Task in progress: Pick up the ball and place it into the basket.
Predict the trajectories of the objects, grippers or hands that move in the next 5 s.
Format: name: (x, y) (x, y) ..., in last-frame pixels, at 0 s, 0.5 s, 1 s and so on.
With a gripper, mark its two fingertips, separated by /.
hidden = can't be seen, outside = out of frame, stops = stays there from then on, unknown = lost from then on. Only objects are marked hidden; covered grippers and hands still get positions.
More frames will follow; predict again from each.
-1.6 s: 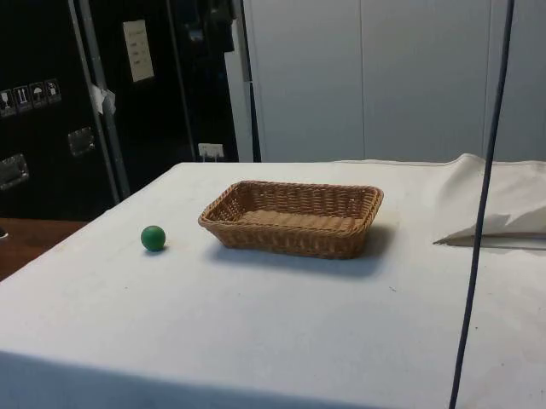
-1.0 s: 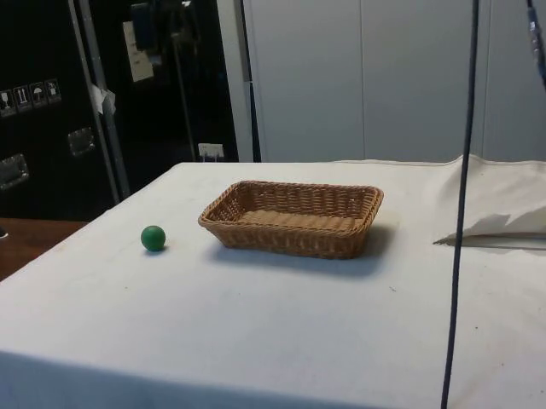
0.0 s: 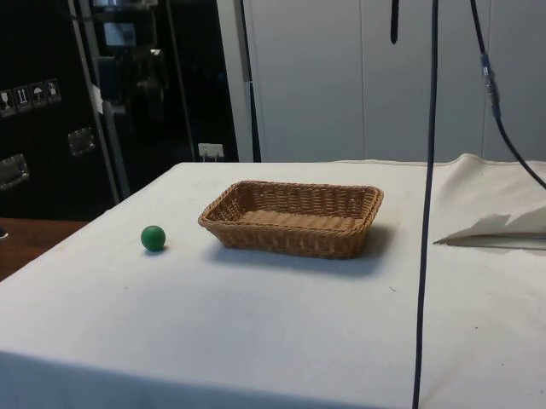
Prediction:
green ball: (153, 238) (153, 238) (153, 238) (153, 238) (153, 238) (153, 238) (153, 232) (154, 227) (162, 216) (182, 197) (202, 179)
robot gripper: (120, 126)/(157, 116) (124, 156)/(158, 143) (128, 185)/(159, 169) (140, 205)/(166, 189) (142, 224)/(167, 208) (137, 245)/(162, 228) (140, 241)/(161, 227) (143, 238)/(160, 226) (152, 228)/(167, 218) (172, 210)/(185, 199) (194, 191)/(206, 182)

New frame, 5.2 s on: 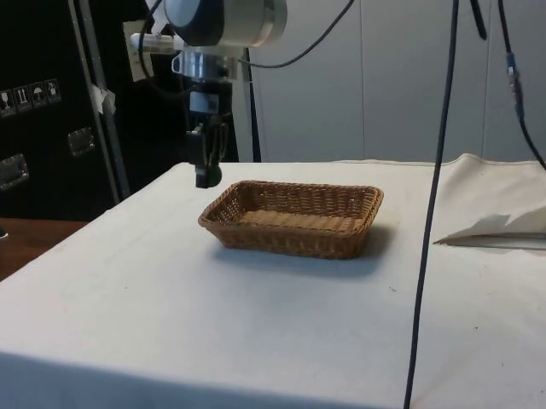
green ball: (210, 175) (235, 174) (260, 187) (269, 195) (273, 208) (267, 211) (258, 211) (252, 213) (245, 222) stops
robot gripper: (202, 187)/(213, 178) (228, 187)/(238, 177) (254, 200)/(262, 189) (264, 208)/(271, 197) (267, 221)/(274, 210) (264, 213)/(274, 200) (260, 198)/(273, 184) (260, 184)/(275, 169) (268, 170)/(280, 155) (273, 157)/(284, 144) (270, 155)/(284, 141)

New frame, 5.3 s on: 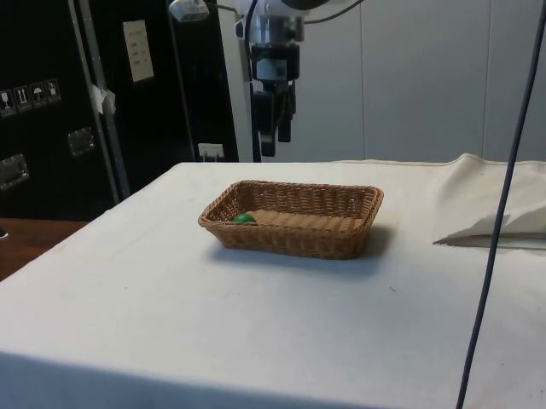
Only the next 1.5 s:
robot gripper: (268, 155)/(284, 141) (260, 153)/(281, 139) (252, 150)/(277, 137) (251, 140)/(276, 130)

